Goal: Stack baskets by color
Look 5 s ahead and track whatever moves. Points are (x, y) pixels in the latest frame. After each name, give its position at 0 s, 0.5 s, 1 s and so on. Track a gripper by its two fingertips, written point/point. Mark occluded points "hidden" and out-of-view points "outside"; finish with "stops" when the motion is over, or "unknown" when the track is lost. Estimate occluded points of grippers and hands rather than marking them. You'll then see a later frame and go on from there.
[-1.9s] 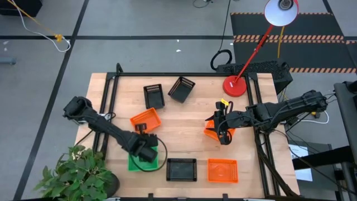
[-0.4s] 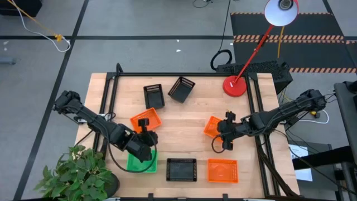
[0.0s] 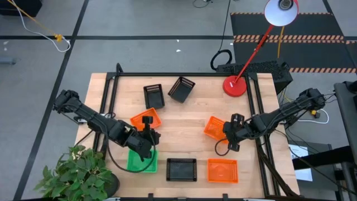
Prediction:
orange plastic basket: (219, 130) (219, 130) (219, 130) (220, 129) (222, 130) (226, 139) (229, 157) (230, 169) (224, 172) stops
robot's right gripper: (226, 136)/(227, 130) (231, 126)/(233, 120) (223, 120)/(226, 113) (222, 122)/(224, 116) (224, 122)/(224, 121) (228, 126)/(228, 126) (230, 145)/(230, 145) (229, 160)/(229, 159) (221, 162)/(221, 162) (221, 160)/(221, 160) (223, 160)/(223, 160)

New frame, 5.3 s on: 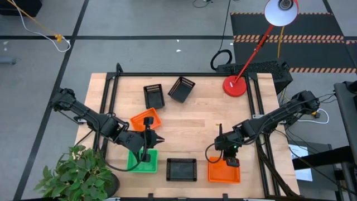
orange plastic basket: (146, 121) (146, 121) (146, 121) (146, 121) (146, 121) (146, 121) (146, 121) (151, 123) (166, 123) (191, 129) (198, 131)
robot's left gripper: (165, 139)/(164, 141) (165, 139)/(164, 141) (165, 137)/(165, 138) (157, 123)/(159, 130) (150, 121)/(153, 128) (146, 128)/(148, 134) (140, 129)/(142, 135) (142, 133)/(142, 134) (158, 132)/(158, 132) (179, 136)/(179, 136) (186, 138)/(186, 139)
robot's right gripper: (223, 160)/(223, 159) (222, 160)/(222, 158) (221, 159)/(221, 155) (220, 147)/(220, 142) (219, 145)/(219, 140) (218, 144)/(218, 139) (216, 142)/(216, 137) (213, 143)/(213, 138) (204, 136)/(205, 131) (200, 131)/(202, 124) (206, 127)/(207, 120)

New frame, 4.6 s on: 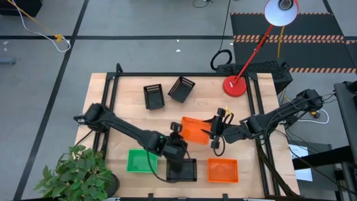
orange plastic basket: (196, 131) (199, 131) (199, 132) (201, 133) (201, 133) (210, 145) (218, 157) (221, 162) (222, 165) (224, 169) (223, 169)
robot's left gripper: (183, 137)/(183, 138) (186, 138)/(186, 139) (187, 139)/(187, 139) (189, 140)/(189, 141) (191, 140)/(191, 142) (194, 146)/(192, 153) (182, 140)/(182, 148) stops
robot's right gripper: (201, 129)/(203, 122) (206, 126)/(207, 120) (208, 124)/(208, 122) (208, 125)/(209, 122) (208, 124)/(208, 124) (212, 130)/(212, 130) (222, 147)/(221, 147) (229, 156)/(229, 155) (228, 158)/(228, 158) stops

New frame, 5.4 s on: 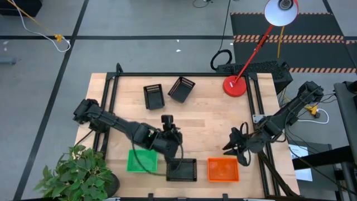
black plastic basket: (154, 97) (154, 97) (154, 97) (154, 97) (154, 97) (154, 97) (155, 98) (167, 105) (182, 125) (187, 149) (188, 160)
robot's left gripper: (180, 128)/(180, 135) (161, 104)/(162, 110) (146, 103)/(144, 108) (147, 100)/(143, 104) (149, 98)/(145, 102) (147, 101)/(144, 103) (147, 101)/(147, 101) (162, 110)/(161, 111) (177, 133)/(177, 134) (179, 159)/(179, 159) (181, 172)/(181, 172)
robot's right gripper: (224, 154)/(223, 150) (225, 148)/(224, 144) (225, 149)/(224, 145) (225, 149)/(224, 144) (223, 150)/(222, 146) (223, 150)/(222, 145) (224, 150)/(222, 145) (221, 142)/(220, 138) (220, 140)/(220, 135) (223, 146)/(222, 142) (224, 147)/(223, 142)

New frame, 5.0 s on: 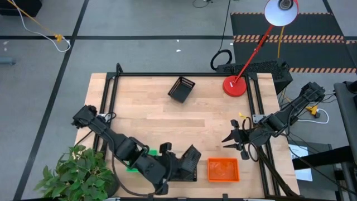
black plastic basket: (188, 160) (186, 160) (183, 160) (181, 157) (180, 151) (181, 151) (182, 151) (181, 147) (186, 157) (186, 163) (186, 166)
robot's left gripper: (181, 172)/(181, 172) (178, 184)/(178, 184) (175, 179)/(175, 180) (172, 166)/(172, 167) (174, 160)/(174, 161) (175, 159)/(175, 159) (175, 158)/(175, 158) (180, 158)/(179, 163) (182, 155)/(180, 168) (173, 134)/(173, 143) (182, 138)/(181, 140)
robot's right gripper: (224, 147)/(223, 142) (224, 146)/(223, 142) (219, 142)/(218, 138) (217, 139)/(216, 135) (204, 149)/(202, 141) (188, 157)/(184, 145) (190, 157)/(187, 151) (191, 157)/(190, 157) (199, 170)/(199, 170) (198, 177)/(198, 177) (197, 175)/(197, 175)

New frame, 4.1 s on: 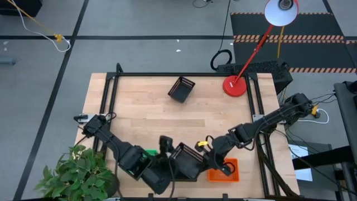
black plastic basket: (187, 160) (186, 164) (186, 167) (185, 170) (184, 169) (182, 169) stops
robot's left gripper: (179, 150)/(177, 162) (174, 132)/(174, 139) (183, 141)/(182, 142) (186, 139)/(185, 140) (190, 136)/(189, 137) (189, 138)/(189, 139) (187, 143)/(187, 144) (172, 152)/(172, 153) (162, 161)/(162, 162) (179, 138)/(179, 139) (180, 100)/(181, 104)
robot's right gripper: (200, 172)/(200, 171) (197, 176)/(197, 176) (196, 174)/(196, 174) (198, 172)/(198, 172) (197, 172)/(197, 172) (196, 171)/(194, 171) (194, 170)/(191, 168) (208, 169)/(204, 165) (218, 163)/(215, 159) (204, 140)/(203, 136) (205, 128)/(205, 124)

